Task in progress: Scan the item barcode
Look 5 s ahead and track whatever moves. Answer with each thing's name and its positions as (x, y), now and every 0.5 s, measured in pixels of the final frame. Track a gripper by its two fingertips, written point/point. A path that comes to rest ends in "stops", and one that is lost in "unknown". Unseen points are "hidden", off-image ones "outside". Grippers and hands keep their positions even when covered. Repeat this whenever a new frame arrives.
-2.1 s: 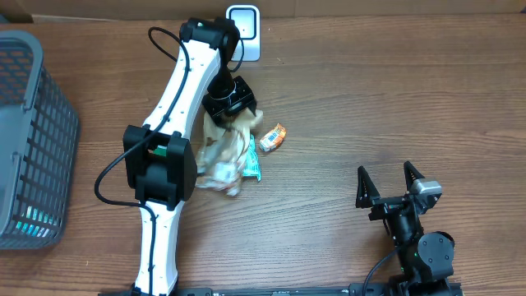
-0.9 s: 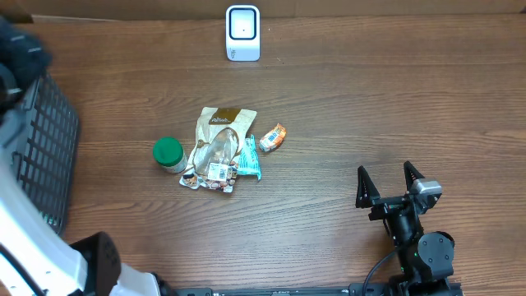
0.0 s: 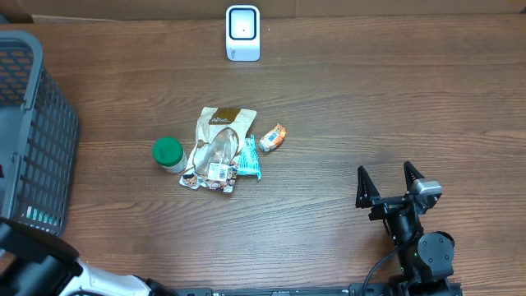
teal tissue pack: (39, 217) hidden hidden hidden (39, 103) (185, 117) (287, 147) (318, 157) stops
robot's left gripper: outside (32, 229)/(41, 214) (37, 229)/(37, 228) (26, 204)/(26, 204) (24, 97)/(24, 97) (225, 99)/(225, 99) (266, 135)/(291, 135) (224, 104)/(269, 98) (96, 111)/(142, 87) (54, 119)/(102, 93) (54, 119)/(102, 93)

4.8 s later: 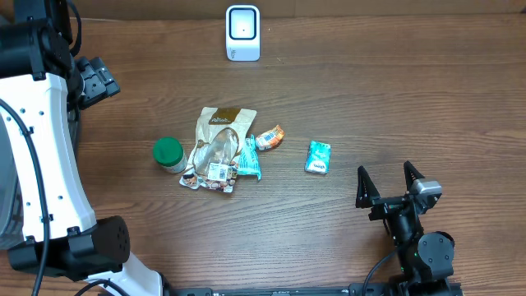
teal tissue pack: (318, 157) (318, 157) (318, 157) (318, 157) (318, 157) (318, 157) (317, 154) (313, 141) (309, 127) (304, 114) (294, 99)
robot's right gripper: (362, 171)/(403, 164) (362, 169)/(403, 159) (347, 172)/(385, 156) (327, 139)/(361, 132) (319, 152)/(332, 153) (322, 161)/(332, 163) (320, 162)/(330, 164) (322, 164)/(322, 164) (306, 146)/(306, 146) (314, 127)/(314, 127) (311, 122)/(311, 122)

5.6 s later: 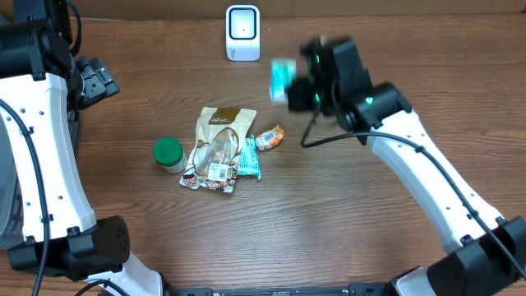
teal tissue pack: (283, 81) (244, 8) (239, 28) (237, 36) (244, 29) (247, 26) (264, 29) (326, 61) (358, 97) (390, 132) hidden
robot's right gripper: (289, 85)/(289, 85) (256, 15)/(256, 15) (249, 39)/(249, 39) (251, 35)/(251, 35) (257, 28)/(257, 28) (258, 29)/(258, 28) (274, 23)/(275, 23) (344, 95)/(344, 95) (393, 119)/(393, 119) (392, 136)/(406, 144) (360, 106)/(388, 125)

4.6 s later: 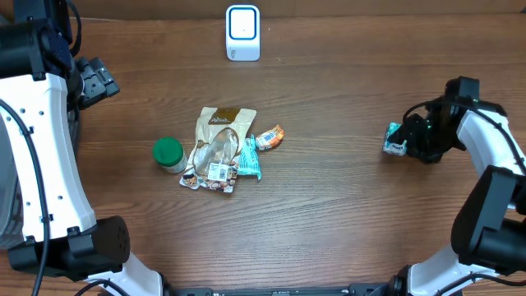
orange tissue pack: (270, 138) (270, 138) (270, 138) (270, 138) (270, 138) (270, 141) (289, 148) (303, 144) (303, 140) (301, 139) (297, 138)
robot's right gripper: (390, 139)/(405, 149) (342, 103)/(370, 118) (281, 121)/(310, 132) (266, 123)/(295, 138) (270, 131)/(286, 140) (277, 135)/(278, 136) (290, 140)/(291, 140) (307, 138)/(322, 133) (308, 141)/(323, 139) (303, 150)/(312, 152) (300, 137)/(311, 137)

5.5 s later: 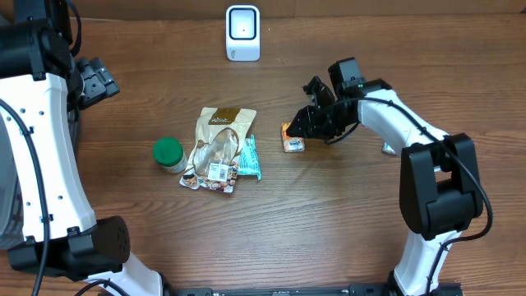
orange tissue pack: (293, 137) (293, 137) (293, 137) (291, 136) (283, 118) (275, 101) (268, 98) (256, 118) hidden hidden (253, 3)
robot's right gripper: (291, 133)/(301, 132) (294, 138)/(309, 137) (297, 142)/(308, 142) (298, 147)/(301, 147) (299, 144)/(299, 144) (281, 114)/(281, 114) (280, 103)/(280, 103) (261, 135)/(261, 135) (296, 99)/(296, 99) (282, 20)/(282, 20) (260, 14)/(261, 13)

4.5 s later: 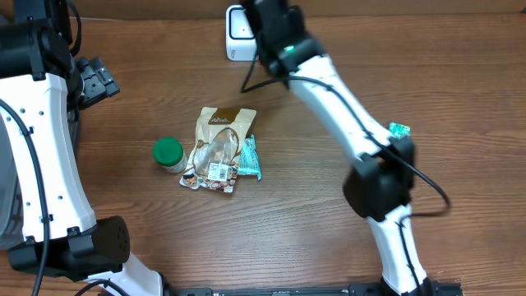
orange tissue pack: hidden (253, 3) (242, 18) (242, 23) (242, 21) (319, 114) (381, 128) (399, 139) stops
robot's right gripper: (282, 20)/(282, 20) (260, 14)/(261, 13) (256, 28)/(256, 27) (256, 35)/(256, 35) (265, 46)/(265, 46) (331, 120)/(331, 120) (386, 133)/(386, 133) (395, 132)/(407, 137) (372, 120)/(388, 126) (292, 123)/(310, 127) (254, 163)/(271, 167)

